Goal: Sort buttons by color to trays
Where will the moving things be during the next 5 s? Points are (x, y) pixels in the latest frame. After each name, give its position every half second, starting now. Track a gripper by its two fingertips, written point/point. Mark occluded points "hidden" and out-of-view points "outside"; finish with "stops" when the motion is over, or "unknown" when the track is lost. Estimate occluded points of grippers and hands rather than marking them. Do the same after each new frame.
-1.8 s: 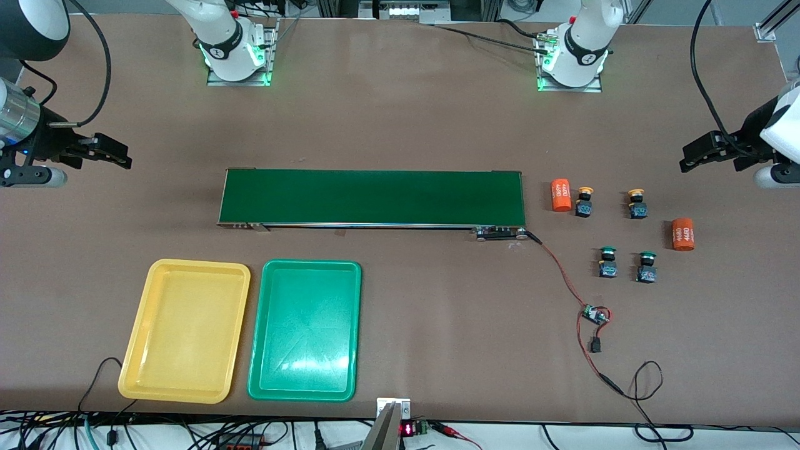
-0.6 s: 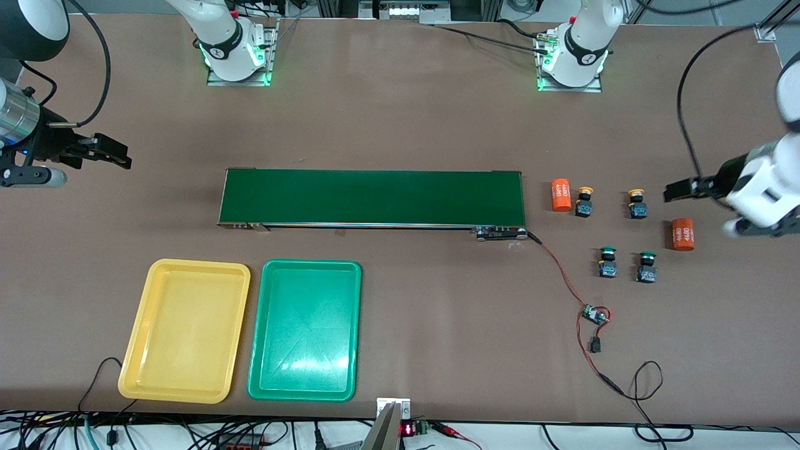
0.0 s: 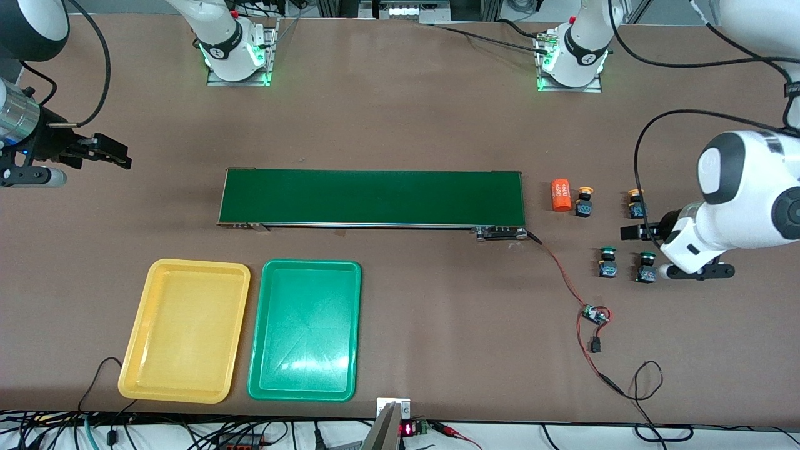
green-capped push button: (608, 262) (608, 262) (608, 262) (607, 262) (599, 257) (539, 224) hidden hidden (486, 195) (482, 195) (475, 195)
robot's left gripper: (623, 235)/(661, 234) (609, 252)/(643, 250) (602, 260)/(635, 262) (590, 261)/(619, 266) (588, 256)/(603, 259) (535, 229)/(550, 235) (483, 194)/(498, 198) (485, 194)/(500, 198) (480, 198)/(507, 203) (566, 230)/(599, 225) (612, 238)/(643, 235)
robot's right gripper: (82, 165)/(127, 165) (82, 165)/(127, 165) (85, 164)/(130, 165) (86, 163)/(131, 164) (84, 163)/(129, 164) (85, 163)/(129, 164) (85, 163)/(130, 164) (86, 163)/(130, 164) (86, 164)/(131, 164) (134, 161)/(177, 166) (216, 165)/(258, 168)

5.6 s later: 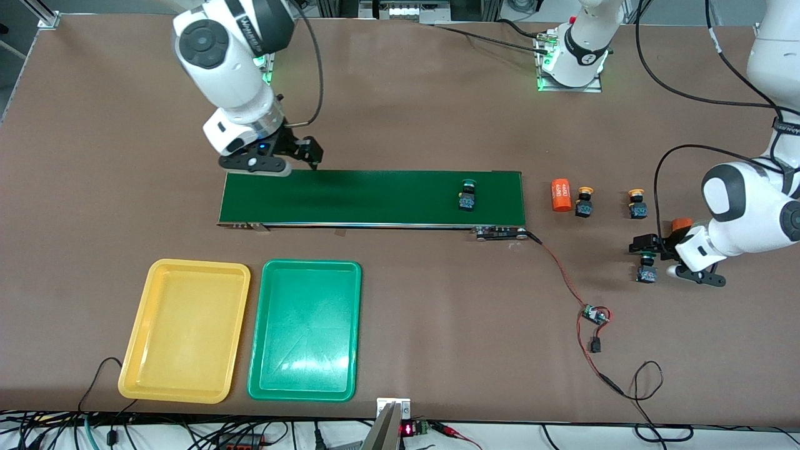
green-capped push button: (468, 195) (460, 195) (453, 195) (445, 195) (438, 195) (432, 195) (424, 195) (417, 195) (410, 195) (404, 195) (395, 195)
green-capped push button: (646, 266) (646, 266) (643, 265) (623, 253) hidden hidden hidden hidden hidden (469, 193) (460, 193)
robot's left gripper: (631, 249)/(659, 257) (625, 256)/(653, 265) (632, 265)/(646, 270) (624, 256)/(637, 262) (562, 224)/(577, 231) (500, 197)/(515, 202) (483, 195)/(498, 200) (473, 191)/(488, 196) (475, 196)/(507, 205) (548, 211)/(581, 214) (549, 198)/(580, 202)
robot's right gripper: (276, 164)/(314, 167) (292, 154)/(329, 159) (295, 159)/(333, 163) (297, 161)/(334, 166) (297, 162)/(334, 166) (296, 162)/(333, 167) (296, 162)/(333, 167) (296, 162)/(333, 167) (299, 165)/(336, 170) (315, 167)/(351, 171) (334, 173)/(369, 177)

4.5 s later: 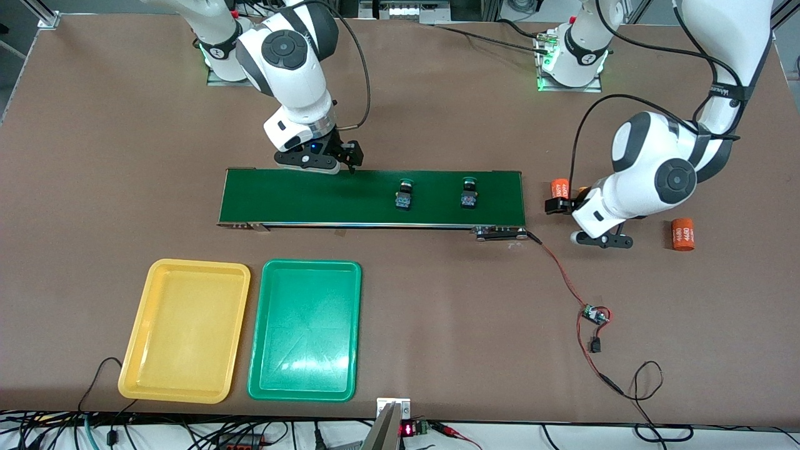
green-capped push button: (469, 193) (460, 193) (453, 193) (446, 193) (438, 193) (430, 193) (422, 193) (413, 193) (405, 193) (397, 193) (390, 193)
orange cylinder: (561, 195) (561, 195) (561, 195) (556, 195) (558, 198) (546, 199) (513, 196) (496, 196) (485, 198) (475, 200) (467, 200)
robot's left gripper: (548, 211)/(581, 214) (549, 198)/(580, 202) (543, 197)/(573, 201) (543, 192)/(561, 195) (550, 198)/(566, 200) (535, 190)/(550, 201) (501, 177)/(510, 193) (498, 187)/(500, 205) (491, 185)/(492, 214) (545, 209)/(557, 242) (649, 226)/(677, 251)
robot's right gripper: (315, 167)/(351, 171) (333, 173)/(368, 176) (352, 185)/(387, 188) (354, 190)/(387, 194) (353, 191)/(385, 196) (359, 196)/(374, 198) (312, 219)/(329, 221) (248, 269)/(265, 270) (260, 306)/(276, 306) (271, 311)/(287, 311) (264, 311)/(295, 311)

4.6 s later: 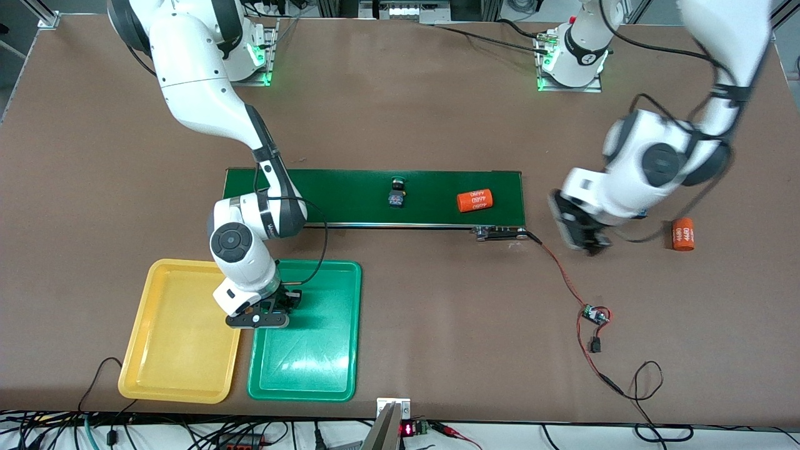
green-capped push button: (396, 193) (389, 193) (381, 193) (373, 193) (366, 193) (358, 193) hidden hidden hidden hidden hidden
orange cylinder: (474, 200) (466, 200) (459, 200) (451, 200) (443, 200) (435, 200) (427, 198) (418, 193) (410, 193) (402, 193) (394, 194)
orange cylinder: (682, 234) (682, 234) (682, 234) (680, 234) (673, 234) (642, 233) (568, 219) (523, 201) (512, 199) (502, 197) (493, 195)
robot's left gripper: (561, 214)/(575, 246) (658, 227)/(687, 250) (678, 228)/(710, 239) (669, 226)/(694, 234) (675, 228)/(689, 236) (640, 220)/(654, 233) (572, 206)/(581, 222) (529, 190)/(530, 209) (513, 193)/(511, 210) (506, 188)/(503, 205) (506, 183)/(501, 210)
robot's right gripper: (272, 310)/(287, 310) (264, 311)/(297, 311) (299, 274)/(335, 278) (318, 236)/(353, 242) (334, 203)/(366, 210) (336, 189)/(367, 195) (337, 196)/(353, 199) (328, 217)/(343, 219) (313, 272)/(328, 273) (303, 306)/(319, 306) (300, 308)/(320, 309)

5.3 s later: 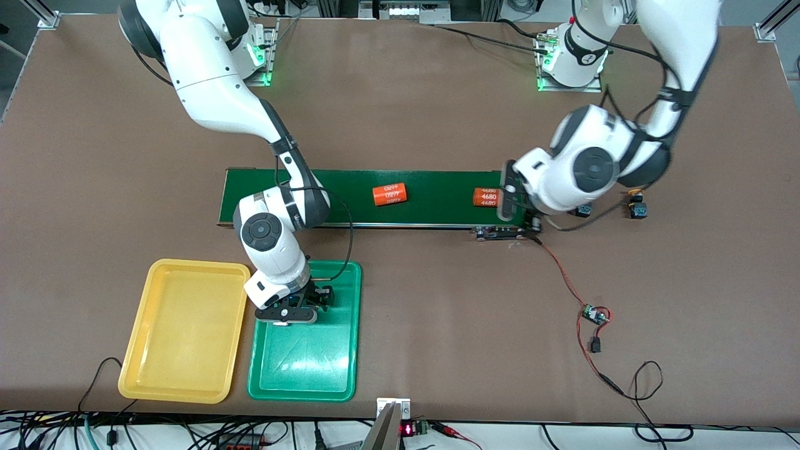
orange cylinder: (389, 194) (381, 194) (373, 194) (366, 194) (357, 194) (350, 194) (342, 194) (335, 194) (327, 194) (320, 194) hidden
orange cylinder: (490, 196) (482, 196) (475, 196) (467, 196) (459, 196) (450, 196) (442, 196) (436, 195) (429, 194) (422, 194) (414, 194)
yellow-capped push button: (584, 201) (584, 201) (584, 201) (584, 201) (584, 201) (584, 201) (584, 201) (582, 201) (577, 200) (566, 192) (546, 189)
robot's left gripper: (526, 192)/(523, 227) (615, 223)/(627, 257) (614, 218)/(641, 239) (593, 211)/(621, 219) (572, 203)/(600, 208) (565, 196)/(593, 201) (565, 195)/(592, 200) (564, 197)/(588, 203) (570, 199)/(583, 204) (569, 195)/(582, 200) (519, 176)/(534, 179)
robot's right gripper: (296, 308)/(324, 309) (290, 302)/(325, 303) (275, 275)/(313, 278) (246, 225)/(288, 227) (265, 202)/(304, 204) (293, 190)/(331, 192) (305, 187)/(341, 191) stops

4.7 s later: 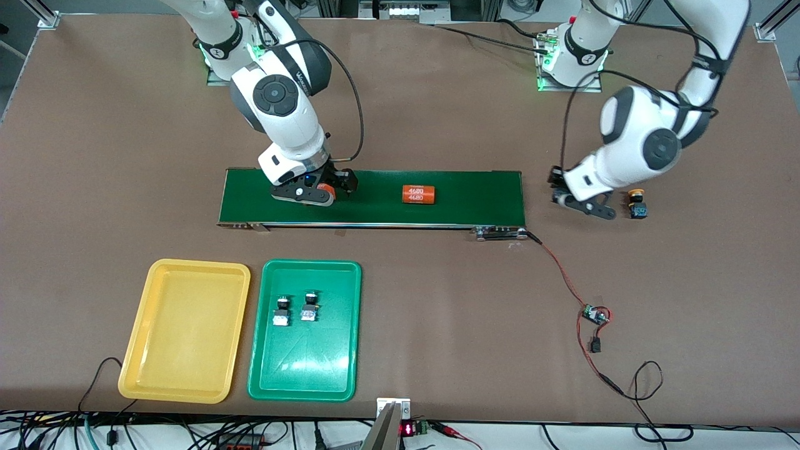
orange cylinder: (318, 194) hidden hidden hidden (285, 194) (278, 194) (269, 194) (262, 193) (253, 193) (245, 193) (238, 193)
orange cylinder: (419, 194) (411, 194) (403, 194) (395, 194) (386, 194) (379, 194) (369, 194) (363, 194) (353, 194) (346, 194) (339, 194)
yellow-capped push button: (561, 189) (535, 190) (509, 191) (494, 192) (485, 192) (478, 193) (469, 193) (462, 193) (453, 193) (445, 193) (438, 193)
yellow-capped push button: (638, 204) (638, 204) (638, 204) hidden hidden (638, 204) (638, 204) (638, 204) (638, 204) (641, 204) (654, 206)
robot's left gripper: (551, 185)/(565, 189) (509, 177)/(523, 180) (497, 192)/(511, 195) (482, 193)/(507, 198) (549, 212)/(582, 211) (614, 221)/(646, 215) (636, 209)/(667, 208) (627, 206)/(658, 209) (625, 208)/(654, 211) (635, 213)/(649, 215) (646, 215)/(661, 218)

